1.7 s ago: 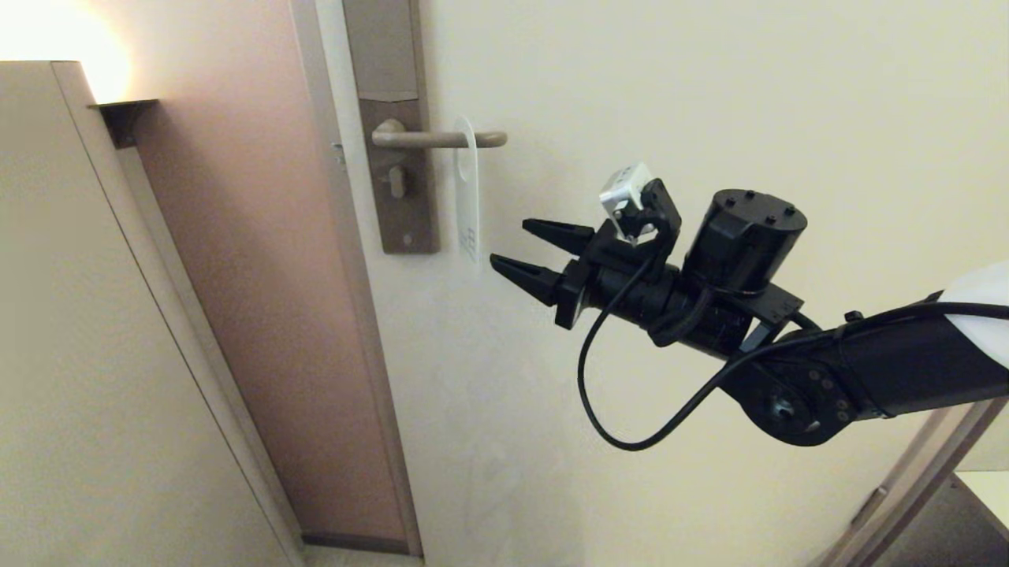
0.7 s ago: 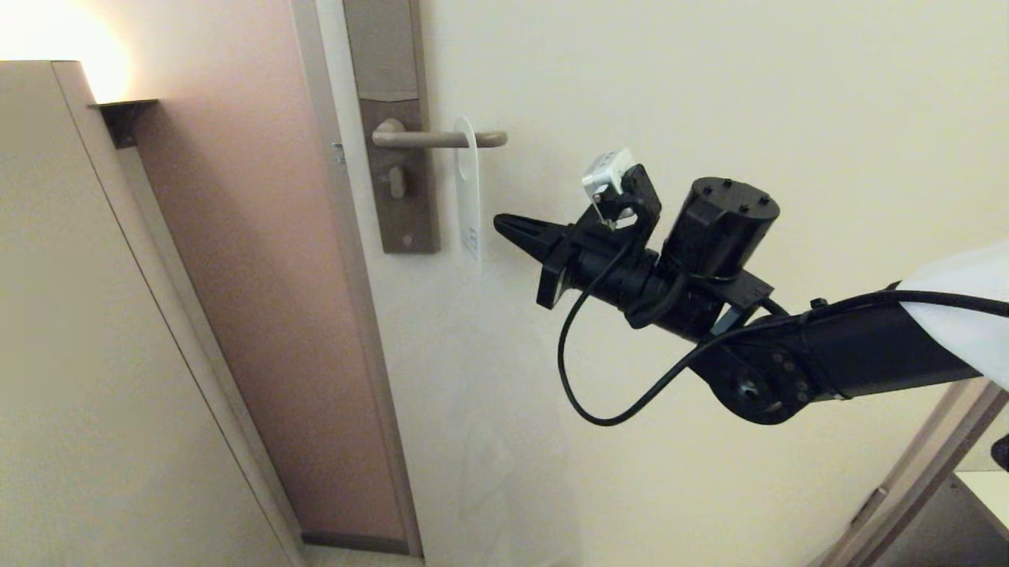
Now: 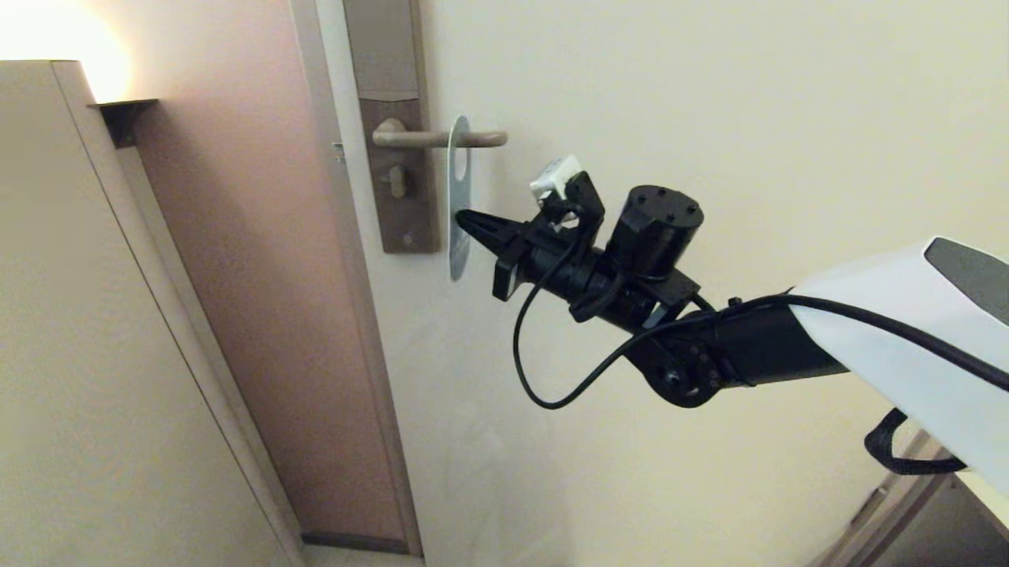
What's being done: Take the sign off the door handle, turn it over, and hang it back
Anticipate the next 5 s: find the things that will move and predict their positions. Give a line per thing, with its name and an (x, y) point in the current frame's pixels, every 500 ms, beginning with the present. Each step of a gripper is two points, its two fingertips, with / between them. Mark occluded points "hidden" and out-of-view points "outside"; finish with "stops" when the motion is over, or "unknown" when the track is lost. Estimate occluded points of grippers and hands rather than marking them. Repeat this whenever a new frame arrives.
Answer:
robot's right gripper: (459, 212)/(461, 211) (412, 212)/(413, 211) (416, 210)/(417, 209) (408, 205)/(410, 203) (410, 225)/(411, 224) (463, 204)/(464, 203) (472, 203)/(473, 202) (468, 199)/(470, 198) (458, 192)/(460, 191) (433, 199)/(435, 198) (427, 190)/(428, 189)

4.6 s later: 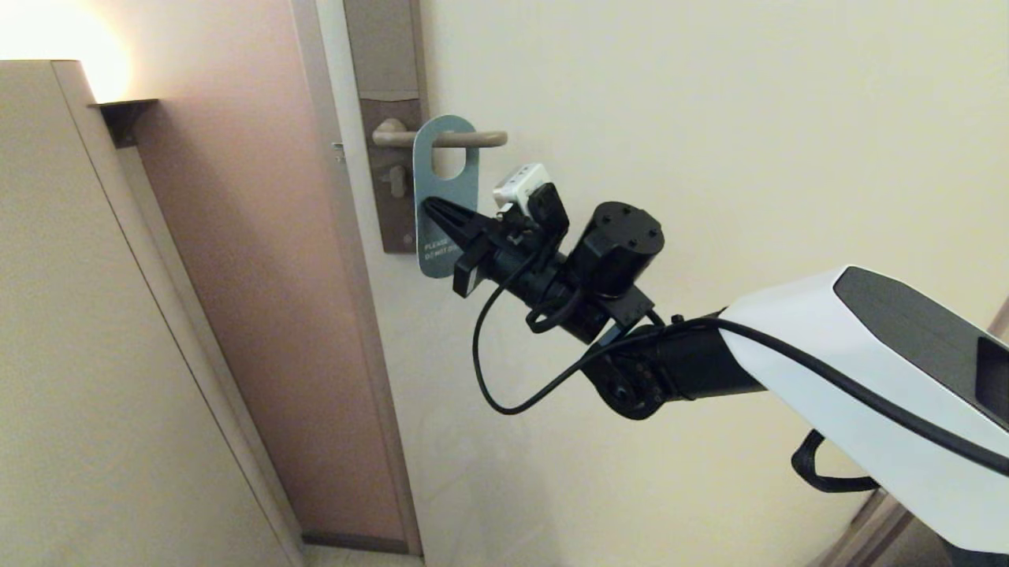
blue do-not-disturb door sign: (446, 197) (442, 192) (434, 198) (429, 198) (405, 195) (401, 196) stops
robot's right gripper: (428, 199)/(429, 198) (430, 189)/(431, 188) (443, 199)/(445, 199) (431, 205)/(432, 204) (408, 193)/(410, 192) (403, 207)/(404, 206) (399, 215)/(401, 214) (415, 206)/(416, 205) (502, 206)/(503, 206) (722, 203)/(723, 202) (904, 266)/(906, 265)

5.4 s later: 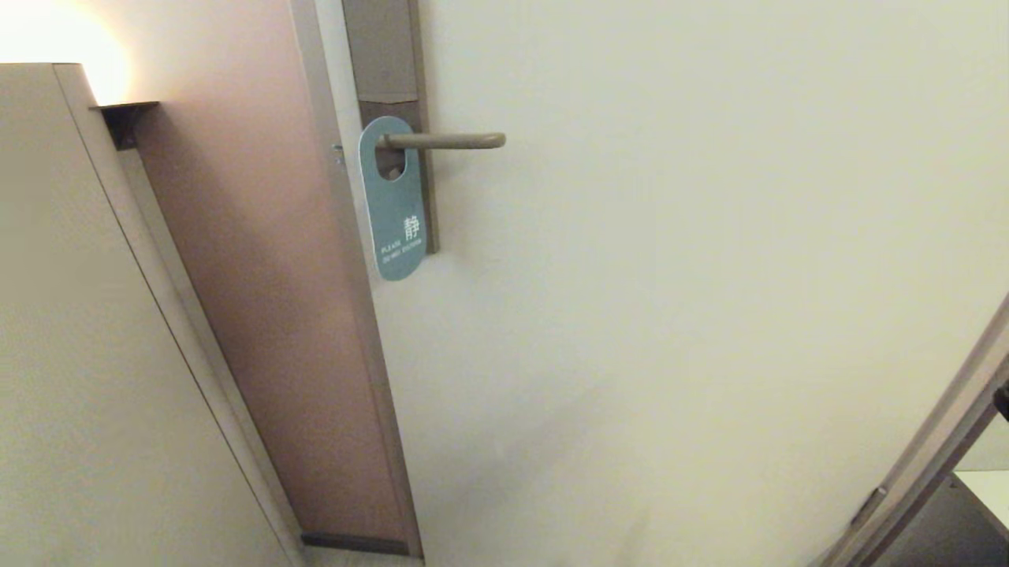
robot's left gripper: outside outside outside outside outside outside outside outside (131, 392)/(133, 393) (297, 256)/(299, 256) (359, 246)/(360, 247)
robot's right gripper: (1000, 392)/(1002, 391) outside outside outside stops

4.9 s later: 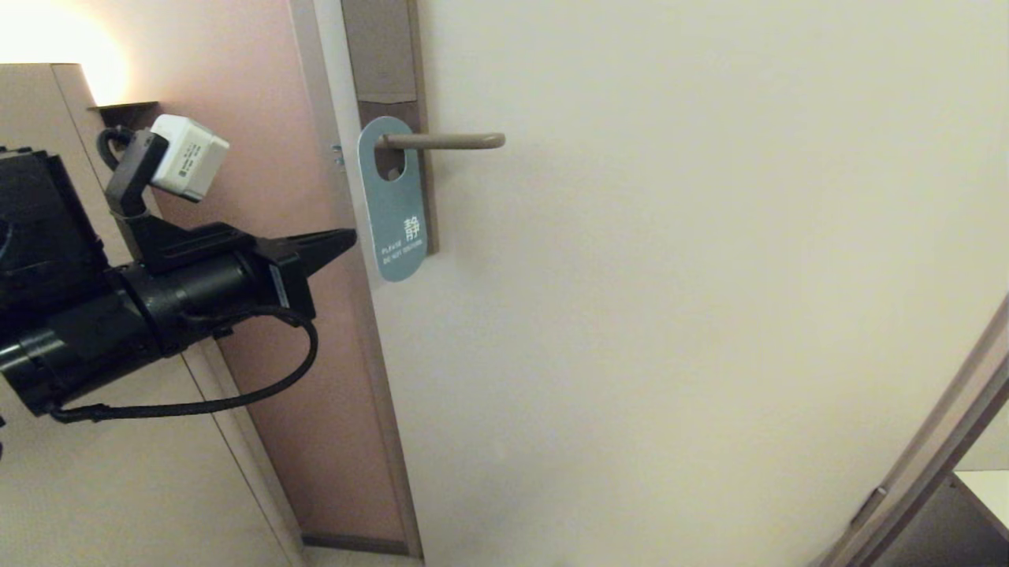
robot's left gripper: (348, 241)/(350, 242) (380, 233)/(381, 233) (388, 227)/(389, 227) (356, 209)/(358, 210) (351, 213)/(353, 213) (333, 198)/(335, 199) (322, 197)/(324, 197) (301, 219)/(302, 219) (275, 267)/(277, 268) (312, 231)/(314, 231) (347, 209)/(349, 209)

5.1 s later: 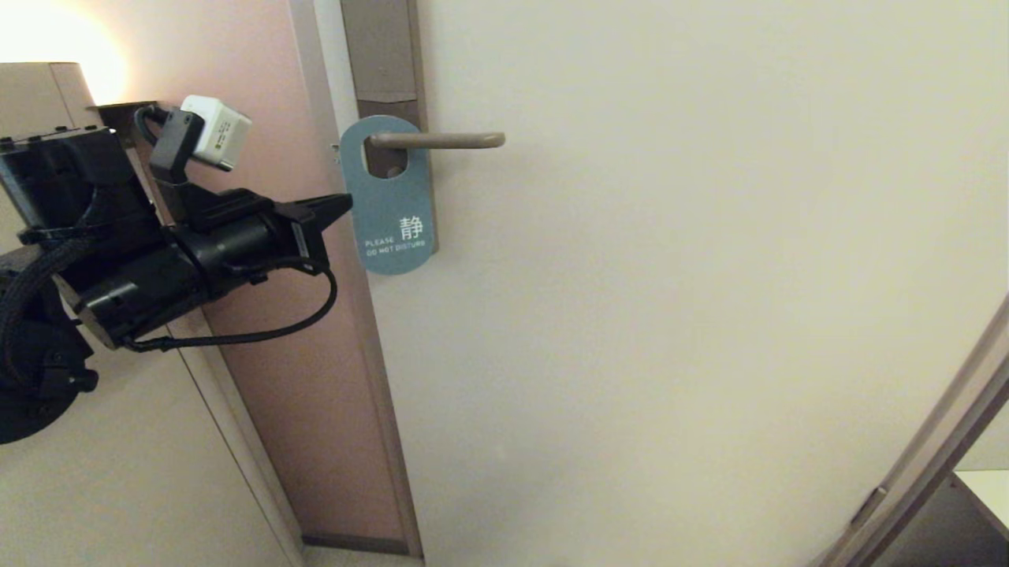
robot's left gripper: (346, 206)/(347, 206) (332, 200)/(333, 200) (322, 196)/(324, 197) (319, 192)/(321, 192) (308, 191)/(310, 191) (284, 220)/(286, 220) (305, 196)/(307, 197) (328, 187)/(329, 187) (342, 193)/(344, 193) (346, 185)/(347, 185) (348, 186)/(349, 186)

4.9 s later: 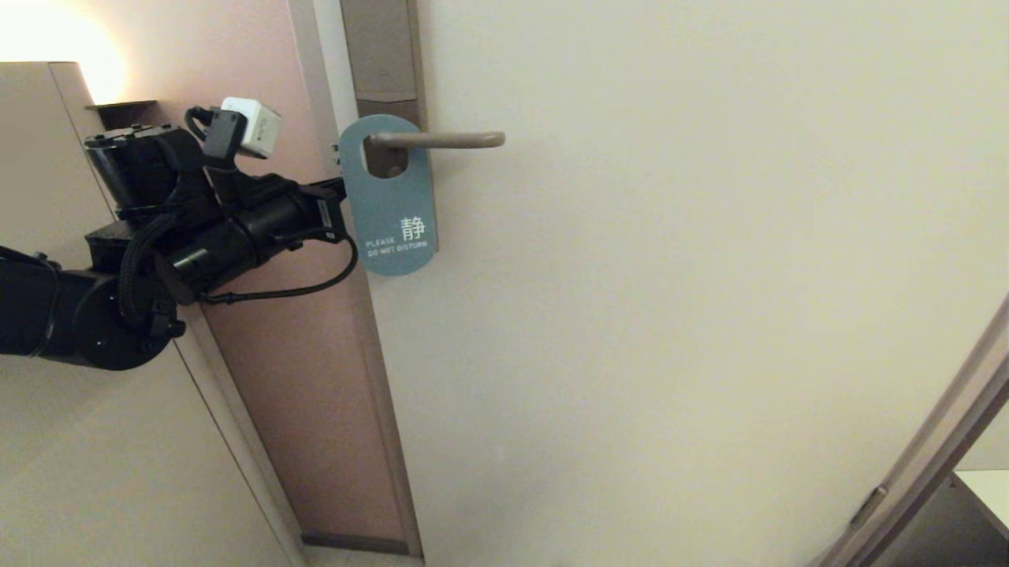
robot's left gripper: (349, 187)/(351, 187) (329, 192)/(331, 192) (300, 216)/(302, 217) (349, 213)/(350, 213) (376, 194)/(377, 194) (368, 197)/(370, 197) (358, 188)/(360, 188) (344, 182)/(345, 182) (296, 199)/(298, 199) (208, 251)/(210, 252) (133, 348)/(135, 349)

